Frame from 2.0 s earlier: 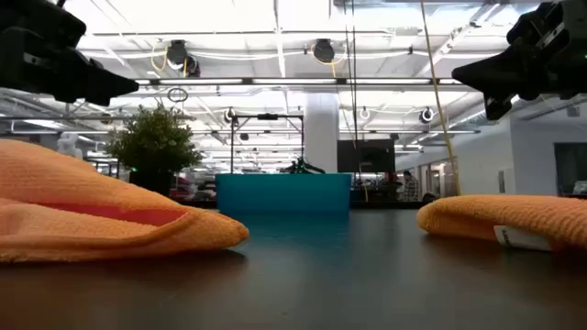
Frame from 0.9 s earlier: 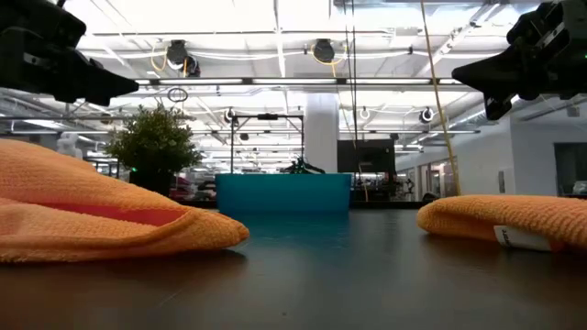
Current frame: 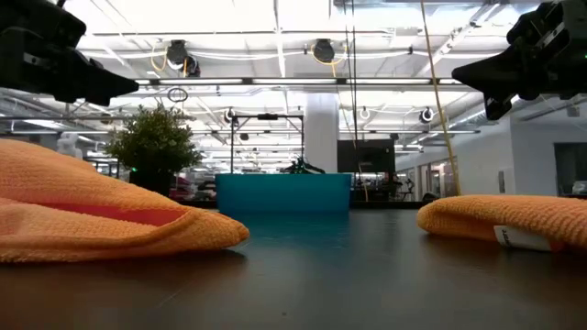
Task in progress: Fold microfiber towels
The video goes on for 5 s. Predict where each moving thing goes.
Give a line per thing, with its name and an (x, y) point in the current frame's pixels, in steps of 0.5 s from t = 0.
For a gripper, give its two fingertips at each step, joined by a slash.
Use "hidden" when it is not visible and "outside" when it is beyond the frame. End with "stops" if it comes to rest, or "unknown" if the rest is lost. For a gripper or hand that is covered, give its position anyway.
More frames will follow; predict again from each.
right gripper: (452, 73)/(454, 76) (452, 73)/(454, 76) (452, 73)/(454, 76) (452, 73)/(454, 76) (452, 73)/(454, 76) (452, 73)/(454, 76) (452, 69)/(454, 72) (453, 58)/(455, 61) (454, 48)/(456, 50) (439, 83)/(441, 86) (434, 106)/(437, 109)

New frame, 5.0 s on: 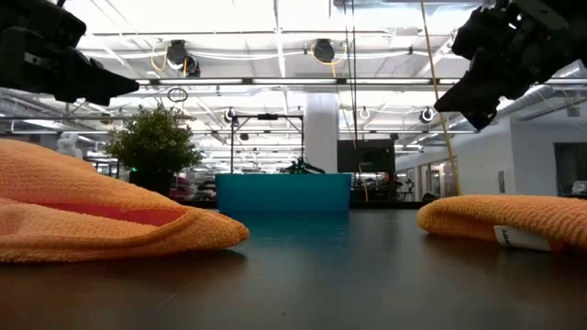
orange microfiber towel: (527, 220) (527, 220) (527, 220) (528, 220) (524, 217) (483, 194) (438, 171) (410, 168) (385, 185) (385, 196) (385, 197)
left gripper: (138, 87)/(137, 84) (138, 87)/(137, 84) (138, 87)/(137, 84) (138, 87)/(137, 84) (138, 87)/(137, 84) (139, 85)/(137, 82) (138, 51)/(139, 52) (161, 9)/(167, 22) (233, 30)/(242, 52) (296, 61)/(303, 79) (324, 73)/(325, 83)
right gripper: (434, 106)/(437, 109) (441, 134)/(445, 137) (475, 186)/(469, 187) (485, 205)/(479, 204) (477, 196)/(474, 195) (421, 114)/(424, 115) (381, 45)/(384, 47) (361, 26)/(365, 29) (347, 49)/(351, 53) (350, 77)/(353, 81) (348, 83)/(352, 88)

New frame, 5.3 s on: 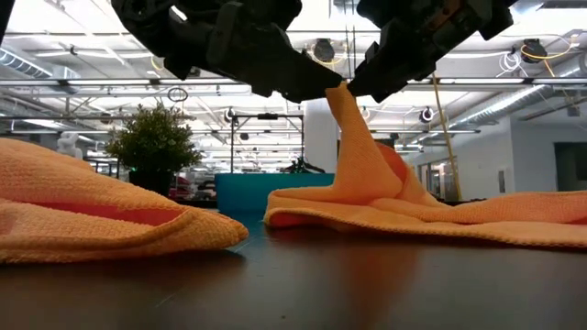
orange microfiber towel: (385, 198) (384, 201) (383, 204) (383, 204) (382, 204) (380, 201) (375, 179) (344, 152) (307, 134) (309, 127) (298, 124)
left gripper: (341, 80)/(338, 86) (328, 107)/(325, 111) (317, 118)/(314, 121) (316, 115)/(313, 119) (316, 115)/(313, 119) (311, 112)/(309, 116) (278, 68)/(276, 72) (233, 38)/(230, 42) (199, 34)/(196, 37) (193, 14)/(190, 17) (181, 8)/(177, 10)
right gripper: (348, 87)/(351, 92) (364, 115)/(364, 115) (397, 165)/(394, 162) (411, 198)/(409, 194) (410, 207)/(407, 203) (406, 195)/(403, 191) (396, 106)/(397, 106) (396, 50)/(400, 53) (407, 43)/(410, 45) (416, 13)/(419, 16) (420, 26)/(423, 28)

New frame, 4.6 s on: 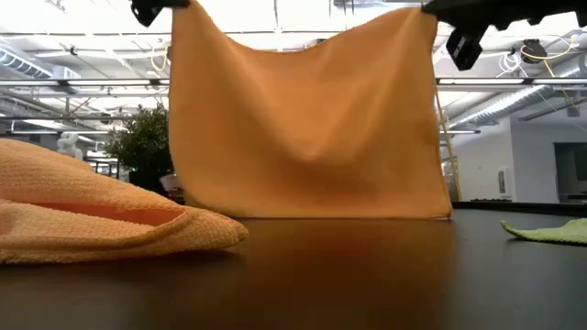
orange microfiber towel: (308, 125) (295, 124) (301, 181) (303, 183) (305, 185) (307, 188) (312, 197) (316, 206) (321, 214) stops
left gripper: (189, 2)/(186, 5) (179, 9)/(175, 12) (179, 117)/(176, 120) (164, 125)/(161, 128) (148, 133)/(146, 135) (133, 140)/(130, 143) (139, 149)/(140, 151) (144, 158)/(149, 158) (150, 167)/(159, 166) (171, 171)/(178, 168) (189, 158)/(194, 155)
right gripper: (421, 7)/(424, 10) (419, 31)/(423, 33) (427, 138)/(430, 140) (439, 140)/(442, 142) (450, 141)/(453, 144) (461, 143)/(465, 146) (455, 158)/(456, 159) (449, 174)/(448, 172) (443, 189)/(439, 185) (425, 174)/(420, 170) (399, 159)/(395, 155)

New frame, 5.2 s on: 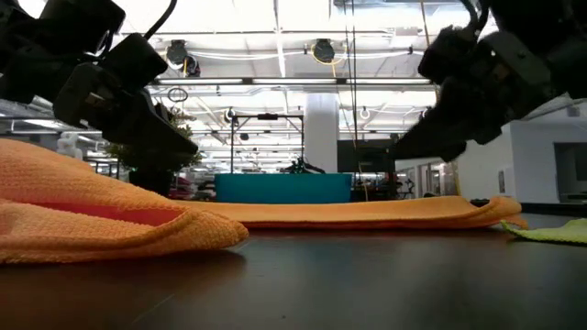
orange microfiber towel: (321, 214) (321, 214) (321, 214) (321, 214) (321, 214) (318, 214) (305, 213) (311, 212) (328, 212) stops
orange microfiber towel: (83, 211) (83, 211) (83, 211) (83, 211) (83, 211) (83, 211) (83, 211) (83, 211) (80, 210) (67, 207) (54, 204)
left gripper: (195, 152)/(199, 148) (192, 153)/(196, 148) (190, 160)/(195, 156) (189, 172)/(195, 168) (179, 173)/(183, 170) (163, 159)/(170, 156) (149, 138)/(154, 136) (145, 135)/(150, 131) (127, 146)/(133, 142) (127, 134)/(134, 130) (127, 122)/(134, 117)
right gripper: (390, 156)/(386, 151) (370, 127)/(368, 119) (361, 130)/(359, 121) (358, 155)/(354, 145) (397, 184)/(391, 177) (402, 212)/(395, 208) (382, 215)/(375, 209) (395, 208)/(388, 203) (410, 190)/(404, 183) (387, 152)/(384, 142) (364, 115)/(363, 102)

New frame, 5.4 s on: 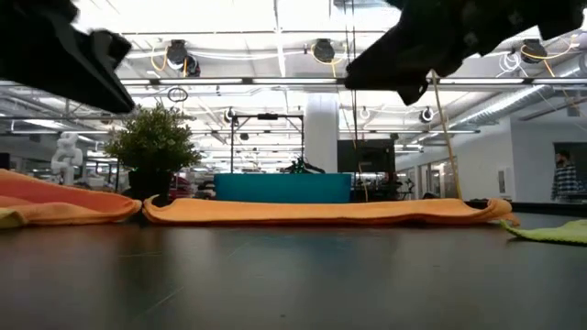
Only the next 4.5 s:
left gripper: (127, 112)/(135, 107) (123, 175)/(153, 166) (133, 209)/(162, 194) (150, 224)/(165, 201) (172, 214)/(171, 206) (176, 196)/(175, 189) (179, 179)/(180, 172) (181, 175)/(182, 169) stops
right gripper: (346, 85)/(347, 69) (356, 109)/(357, 98) (359, 116)/(360, 106) (358, 112)/(360, 101) (352, 93)/(355, 83) (286, 134)/(286, 124) (220, 175)/(217, 165) (201, 191)/(198, 183) (202, 198)/(197, 190) (208, 195)/(204, 187)

